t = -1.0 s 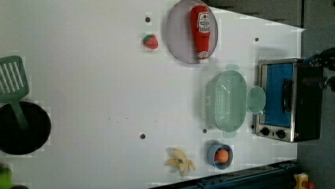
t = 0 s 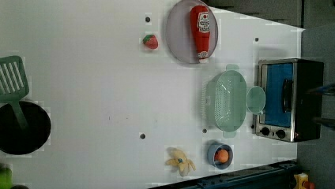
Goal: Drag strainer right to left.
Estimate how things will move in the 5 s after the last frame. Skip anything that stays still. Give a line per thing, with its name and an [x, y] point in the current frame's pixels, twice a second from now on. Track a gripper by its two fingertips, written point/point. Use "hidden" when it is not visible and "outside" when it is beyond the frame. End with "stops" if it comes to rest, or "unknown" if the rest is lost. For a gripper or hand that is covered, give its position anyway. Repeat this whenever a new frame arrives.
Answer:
green strainer: [227, 101] [227, 101] [227, 101] [222, 101] [216, 101] [202, 101] [179, 103] [167, 98] [155, 98] [142, 99] [129, 105]
robot gripper: [307, 92]/[313, 120] [228, 101]/[236, 124] [217, 95]/[217, 118] [212, 95]/[214, 118] [206, 95]/[208, 117] [190, 94]/[192, 117] [161, 93]/[164, 117] [150, 91]/[153, 116] [135, 89]/[138, 115] [119, 89]/[122, 115] [104, 99]/[108, 126]

